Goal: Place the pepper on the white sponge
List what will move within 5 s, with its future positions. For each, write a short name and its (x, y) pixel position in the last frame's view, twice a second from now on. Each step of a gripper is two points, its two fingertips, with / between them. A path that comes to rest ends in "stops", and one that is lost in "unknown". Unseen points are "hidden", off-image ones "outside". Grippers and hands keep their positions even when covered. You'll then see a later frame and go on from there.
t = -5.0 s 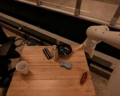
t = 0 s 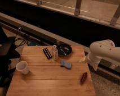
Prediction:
robot's right gripper: (80, 64)/(95, 70) (79, 66)/(94, 71) (79, 67)/(94, 72) (78, 68)/(93, 72) (78, 68)/(92, 73) (76, 70)/(91, 74) (74, 74)/(88, 78) (74, 72)/(88, 76) (75, 73)/(88, 76) (76, 73)/(90, 77) (77, 75)/(90, 79)

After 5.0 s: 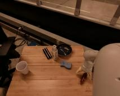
dark red pepper: (84, 78) (82, 77) (80, 75) (78, 74) (77, 72) (75, 71) (73, 69) (71, 68) (69, 66) (67, 64) (66, 64)
robot's right gripper: (77, 75)/(90, 79) (78, 77)/(87, 81) (78, 77)/(86, 80) (82, 77)/(83, 78) (82, 74)/(83, 75) (80, 71)/(81, 71) (75, 67)/(76, 67) (70, 65)/(71, 66) (67, 64)/(68, 64) (66, 63)/(67, 63) (66, 63)/(67, 63)

